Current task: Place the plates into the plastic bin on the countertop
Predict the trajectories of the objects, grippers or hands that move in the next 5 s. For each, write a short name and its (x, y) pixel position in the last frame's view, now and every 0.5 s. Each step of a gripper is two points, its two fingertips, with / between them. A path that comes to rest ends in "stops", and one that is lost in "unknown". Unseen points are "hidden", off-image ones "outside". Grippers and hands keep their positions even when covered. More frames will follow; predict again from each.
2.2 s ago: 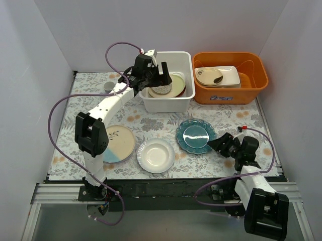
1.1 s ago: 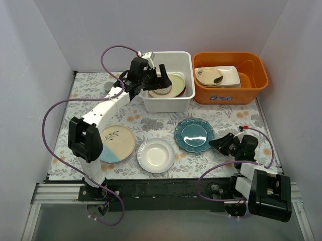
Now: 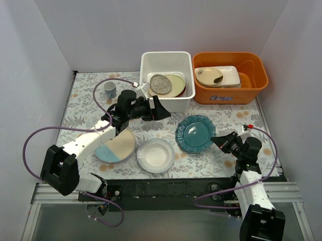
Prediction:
teal scalloped plate: (196, 134) (196, 135) (197, 136) (197, 136) (197, 136) (196, 136) (196, 135) (198, 130) (199, 127) (200, 126) (203, 131)
robot's left gripper: (160, 115)/(171, 114) (167, 131)/(178, 132) (169, 136)/(180, 134) (174, 133)/(183, 131) (179, 134)/(183, 132) (179, 134)/(181, 134) (179, 135)/(181, 134) (182, 131)/(185, 129) (185, 127)/(187, 126) (186, 128)/(187, 127) (191, 131)/(191, 131)

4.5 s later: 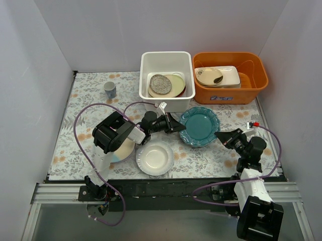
teal scalloped plate: (200, 127) (204, 131) (205, 133) (203, 131) (198, 124) (192, 111) (188, 100) (185, 92) (179, 80) (173, 74) (170, 73)
robot's left gripper: (186, 128)/(187, 127) (191, 132)/(192, 131) (191, 132)/(192, 132) (189, 128)/(190, 128) (183, 120)/(184, 120) (176, 108)/(177, 108) (172, 99)/(174, 99) (169, 91)/(170, 91) (163, 81)/(164, 81) (159, 75)/(160, 75) (154, 76)/(156, 75)
robot's right gripper: (215, 132)/(215, 132) (208, 135)/(212, 137) stops

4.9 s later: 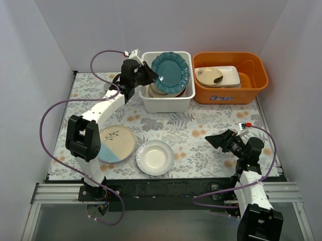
teal scalloped plate: (170, 73) (169, 74) (169, 76) (169, 78) (170, 80) (169, 80) stops
robot's left gripper: (156, 75)/(157, 75) (154, 73)/(155, 73) (155, 76)/(156, 75) (157, 78)/(158, 78) (157, 80)/(159, 79) (153, 82)/(158, 80) (152, 84)/(163, 78) (150, 79)/(164, 73) (148, 97)/(161, 91) (148, 110)/(160, 105) (147, 121)/(159, 116)
robot's right gripper: (206, 136)/(213, 139) (206, 137)/(213, 139) (206, 137)/(213, 139) (206, 137)/(213, 139) (206, 137)/(213, 139) (206, 138)/(213, 140) (206, 138)/(213, 140) (205, 140)/(212, 142) (203, 144)/(210, 146) (192, 148)/(199, 149) (183, 151)/(190, 152)

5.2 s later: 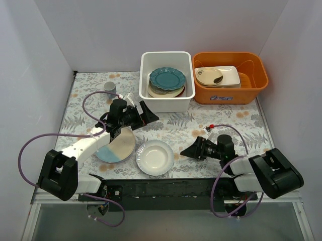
white fluted plate: (155, 158) (155, 158) (155, 158) (155, 158) (154, 157) (153, 157) (155, 157) (161, 154) (166, 146) (171, 143) (172, 142)
robot's left gripper: (147, 123)/(159, 118) (146, 124)/(158, 118) (146, 125)/(158, 119) (146, 125)/(158, 120) (145, 127)/(157, 121) (145, 127)/(157, 121) (142, 128)/(155, 122) (141, 129)/(154, 124) (144, 129)/(156, 125) (148, 131)/(159, 127) (150, 133)/(159, 130)
robot's right gripper: (180, 152)/(186, 154) (177, 153)/(181, 154) (174, 154)/(177, 155) (171, 156)/(173, 158) (169, 158)/(170, 159) (167, 158)/(167, 158) (169, 158)/(169, 158) (176, 157)/(176, 157) (181, 147)/(181, 147) (186, 146)/(186, 146) (187, 145)/(187, 145)

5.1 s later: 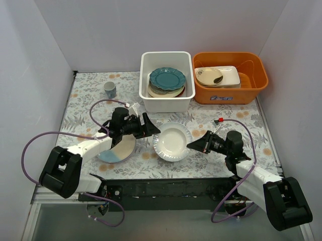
white fluted plate: (173, 142) (173, 141) (173, 141) (173, 141) (173, 142) (172, 140) (170, 134) (168, 128) (171, 117) (175, 105) (181, 92)
robot's left gripper: (152, 134)/(160, 131) (160, 137)/(162, 136) (161, 137)/(162, 137) (161, 138)/(162, 138) (161, 139)/(162, 138) (161, 139)/(162, 138) (159, 130)/(160, 130) (155, 125)/(157, 125) (156, 116)/(158, 116) (162, 102)/(164, 102) (168, 90)/(169, 90)
robot's right gripper: (187, 145)/(187, 145) (187, 144)/(187, 144) (187, 143)/(187, 143) (186, 143)/(188, 143) (186, 142)/(190, 142) (186, 142)/(191, 142) stops

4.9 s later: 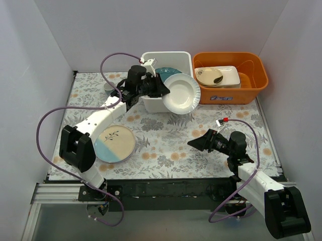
white fluted plate: (181, 94) (182, 81) (177, 78) (172, 75) (170, 77) (169, 78) (168, 77) (169, 74) stops
robot's left gripper: (167, 91)/(169, 90) (168, 79)/(170, 79) (164, 71)/(166, 70) (159, 72)/(160, 71) (158, 78)/(160, 77) (158, 79)/(160, 78) (153, 85)/(161, 82) (152, 87)/(166, 82) (149, 84)/(163, 78) (147, 83)/(161, 77) (139, 98)/(153, 92)

